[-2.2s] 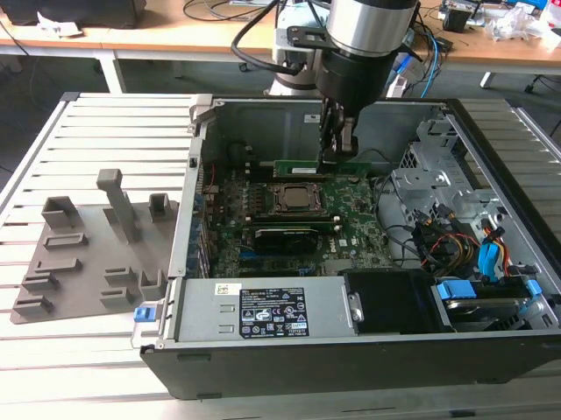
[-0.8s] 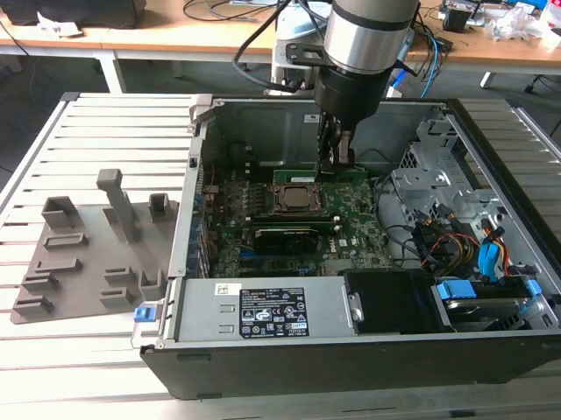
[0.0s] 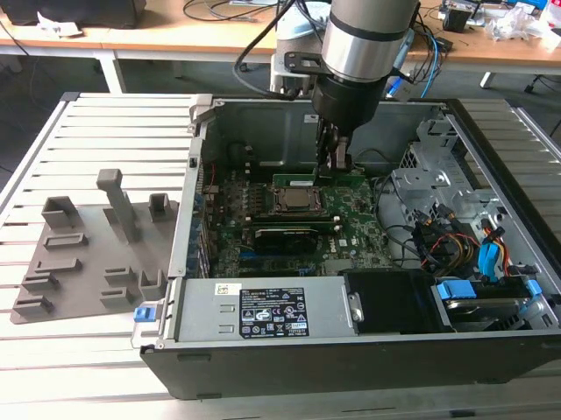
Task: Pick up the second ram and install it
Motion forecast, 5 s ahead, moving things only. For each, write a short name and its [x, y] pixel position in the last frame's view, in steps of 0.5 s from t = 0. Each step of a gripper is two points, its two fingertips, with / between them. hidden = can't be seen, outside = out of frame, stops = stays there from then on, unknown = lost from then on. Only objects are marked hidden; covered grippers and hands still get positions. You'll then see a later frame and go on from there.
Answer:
green RAM stick: [319, 181] [318, 183] [317, 185] [316, 187] [313, 189] [311, 190] [309, 191] [308, 193] [307, 195] [307, 198] [303, 203]
black robot gripper: [323, 185]/[323, 178] [322, 187]/[322, 181] [320, 189]/[320, 183] [319, 191]/[319, 185] [317, 192]/[317, 186] [314, 193]/[314, 187] [312, 195]/[312, 189] [312, 196]/[312, 190] [311, 199]/[311, 193] [310, 202]/[310, 195] [306, 206]/[307, 200]

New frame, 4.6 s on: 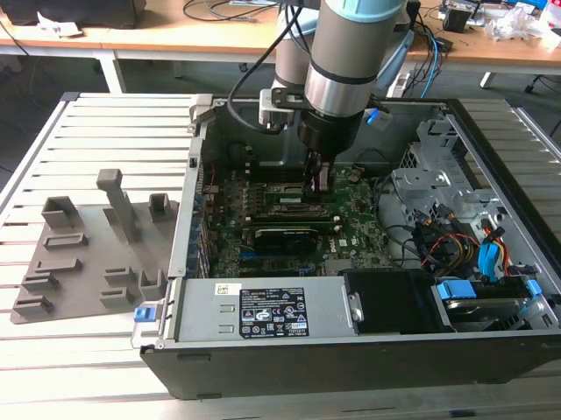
green RAM stick: [307, 199] [302, 204] [298, 209] [296, 212] [295, 214] stops
black robot gripper: [310, 202]/[310, 196] [306, 207]/[306, 201] [301, 212]/[302, 206] [298, 215]/[299, 209] stops

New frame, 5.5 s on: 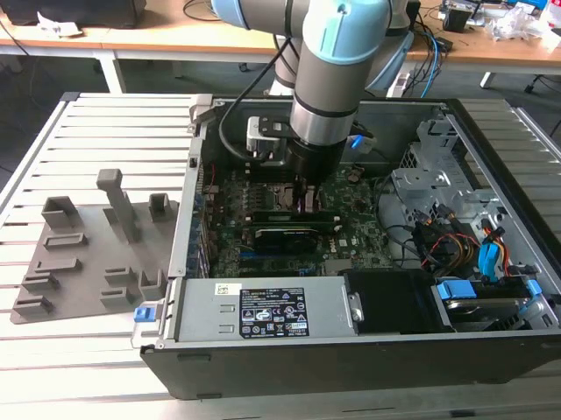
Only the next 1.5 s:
black robot gripper: [299, 220]/[300, 213] [299, 212]/[300, 205] [300, 204]/[301, 197] [300, 196]/[301, 188]

